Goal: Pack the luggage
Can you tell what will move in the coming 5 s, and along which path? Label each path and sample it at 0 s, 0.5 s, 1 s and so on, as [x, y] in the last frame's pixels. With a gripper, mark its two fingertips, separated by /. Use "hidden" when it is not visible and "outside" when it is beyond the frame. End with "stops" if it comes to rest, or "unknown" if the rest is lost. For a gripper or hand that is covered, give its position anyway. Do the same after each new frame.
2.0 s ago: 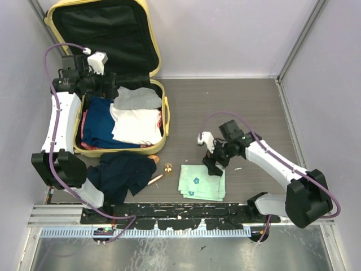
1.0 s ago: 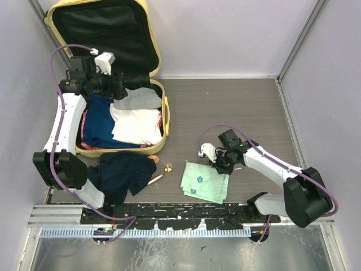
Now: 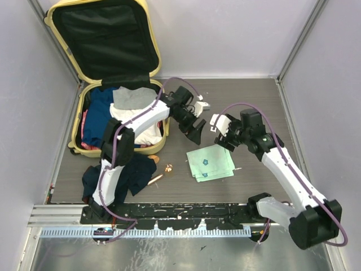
mint green floral cloth: [211, 163] [211, 162] [213, 159] [198, 121] [149, 106] [116, 111] stops
robot's left gripper: [193, 136]/[200, 144] [205, 148]/[210, 153] [214, 150]/[214, 150] [201, 112]/[201, 112] [140, 97]/[140, 97] [103, 108]/[103, 108] [91, 114]/[107, 112] [101, 99]/[117, 108] [139, 148]/[140, 166] [163, 157]/[160, 176] [173, 165]/[171, 175]
robot's right gripper: [221, 142]/[227, 127] [220, 144]/[230, 128] [219, 143]/[230, 127] [218, 135]/[231, 118] [215, 133]/[228, 117] [205, 129]/[217, 117] [190, 120]/[200, 112] [190, 132]/[198, 123] [193, 139]/[201, 130] [194, 142]/[202, 132] [198, 141]/[207, 132]

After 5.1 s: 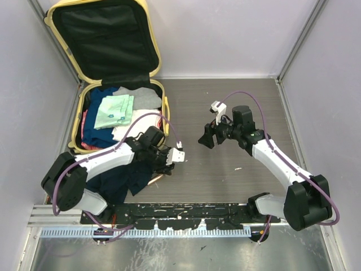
small gold-capped bottle: hidden hidden [92, 113] [86, 108] [91, 109] [91, 109] hidden [91, 109] stops
orange makeup sponge: hidden [153, 159] [153, 159] [153, 159] [153, 159] [153, 159] [153, 159] [153, 159] [153, 159] [153, 159] [160, 151]
robot's left gripper: [172, 167]/[171, 173] [157, 134]/[159, 140] [92, 105]/[99, 109] [78, 103]/[84, 106] [79, 102]/[93, 107] [83, 91]/[98, 97] [133, 136]/[137, 150] [160, 160]/[158, 166] [165, 158]/[163, 163] [158, 161]/[156, 164] [169, 155]/[169, 156]
robot's right gripper: [199, 141]/[208, 132] [199, 140]/[208, 131] [198, 139]/[207, 131] [200, 138]/[209, 130] [200, 137]/[209, 129] [199, 137]/[209, 129] [204, 137]/[215, 128] [214, 131]/[226, 125] [218, 129]/[230, 123] [218, 130]/[230, 125] [218, 131]/[230, 126]

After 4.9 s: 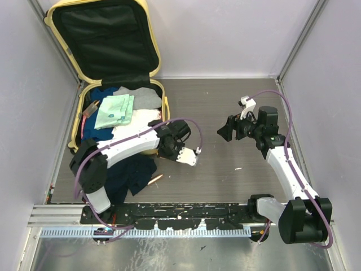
orange makeup sponge: [161, 155] [148, 124] [97, 93] [100, 94] stops
slim rose-gold cosmetic tube: [155, 180] [155, 180] [155, 180] [155, 180] [155, 180] [155, 180] [155, 180] [155, 180] [156, 175] [165, 143] [129, 116]
robot's left gripper: [167, 156]/[167, 157] [154, 123]/[154, 123] [99, 87]/[100, 87] [98, 85]/[103, 88] [99, 80]/[110, 86] [138, 132]/[145, 143] [151, 173]/[154, 184] [160, 175]/[162, 182] [159, 179]/[159, 183] [171, 141]/[172, 144] [120, 93]/[122, 94]
robot's right gripper: [218, 131]/[230, 126] [218, 131]/[229, 126] [216, 130]/[227, 126] [216, 126]/[227, 122] [216, 125]/[226, 122] [216, 123]/[227, 118] [217, 125]/[229, 120] [218, 124]/[230, 119] [218, 124]/[230, 119] [218, 124]/[230, 119] [216, 123]/[227, 119]

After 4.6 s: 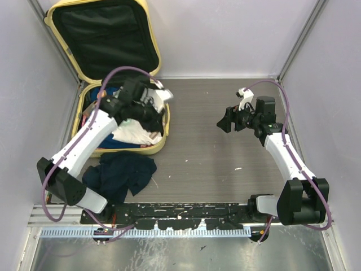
slim rose-gold cosmetic tube: [156, 132] [119, 110] [96, 97] [98, 100] [99, 102] [99, 102] [99, 102] [99, 102] hidden hidden hidden
yellow hard-shell suitcase: [109, 78] [109, 78] [109, 78] [109, 78] [109, 78] [109, 78] [109, 78] [107, 85] [108, 101] [110, 109] [111, 112]
robot's left gripper: [161, 127]/[163, 130] [111, 90]/[114, 91] [96, 91]/[101, 92] [97, 75]/[110, 78] [142, 46]/[152, 49] [149, 38]/[159, 40] [157, 44]/[157, 44] [152, 60]/[156, 63] [149, 110]/[157, 122] [138, 155]/[140, 169] [138, 162]/[137, 175]
robot's right gripper: [218, 124]/[229, 119] [214, 123]/[225, 120] [211, 117]/[221, 114] [201, 100]/[212, 96] [197, 95]/[207, 91] [199, 98]/[210, 94] [199, 99]/[210, 96] [200, 99]/[210, 95] [199, 100]/[209, 96] [189, 110]/[196, 113] [176, 115]/[182, 118]

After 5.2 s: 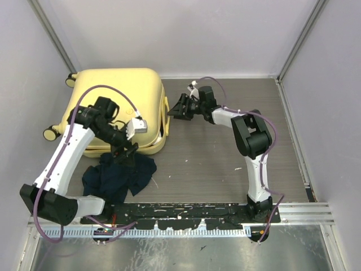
yellow hard-shell suitcase: [112, 112] [112, 112] [117, 112] [170, 110] [191, 109] [196, 109] [189, 107] [183, 110] [184, 112] [187, 112] [187, 112]
robot's left gripper: [133, 150]/[135, 165] [122, 132]/[133, 147] [124, 119]/[138, 132] [134, 105]/[148, 115] [115, 94]/[127, 95] [114, 101]/[124, 102] [141, 126]/[147, 129] [151, 139]/[156, 145] [164, 144]/[169, 150] [151, 111]/[158, 117] [125, 92]/[134, 95]
robot's right gripper: [169, 114]/[174, 117] [165, 113]/[167, 115] [175, 113]/[176, 115] [220, 110]/[221, 112] [246, 110]/[248, 112] [243, 111]/[245, 112] [232, 102]/[234, 102] [222, 90]/[231, 90] [254, 109]/[263, 114] [247, 134]/[252, 138] [230, 133]/[234, 136]

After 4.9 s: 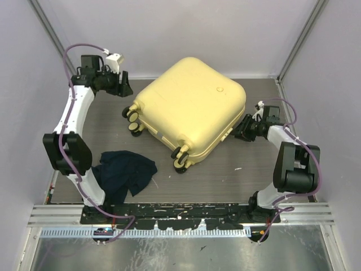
yellow hard-shell suitcase: [187, 112] [188, 110] [190, 108] [192, 107] [192, 107] [197, 104] [204, 99] stops
robot's left gripper: [123, 88]/[133, 92] [132, 114]/[139, 119] [141, 130]/[150, 136] [141, 138]/[150, 147] [148, 136]/[155, 144] [159, 136]/[164, 143] [169, 128]/[175, 135] [171, 131]/[174, 135] [171, 137]/[171, 137] [166, 131]/[169, 135] [169, 128]/[171, 129]
robot's right gripper: [230, 133]/[234, 136] [230, 116]/[235, 119] [228, 83]/[238, 85] [242, 98]/[258, 97] [229, 125]/[245, 122] [230, 128]/[244, 124] [240, 118]/[254, 113] [243, 118]/[252, 115] [244, 117]/[253, 114] [244, 116]/[253, 113] [244, 112]/[253, 109]

